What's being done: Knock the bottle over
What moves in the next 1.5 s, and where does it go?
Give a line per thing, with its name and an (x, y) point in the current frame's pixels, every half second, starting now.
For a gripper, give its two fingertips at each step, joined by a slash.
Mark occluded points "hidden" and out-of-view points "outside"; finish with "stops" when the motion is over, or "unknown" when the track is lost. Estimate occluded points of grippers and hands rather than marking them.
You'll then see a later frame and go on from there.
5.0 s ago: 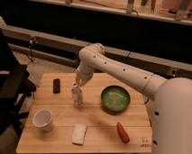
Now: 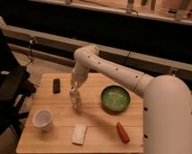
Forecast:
clear plastic bottle: (75, 98) (73, 106) (67, 112) (62, 116)
robot's right gripper: (76, 90)/(74, 89) (70, 97)/(69, 97) (69, 100)/(67, 99) (68, 99)/(67, 99)

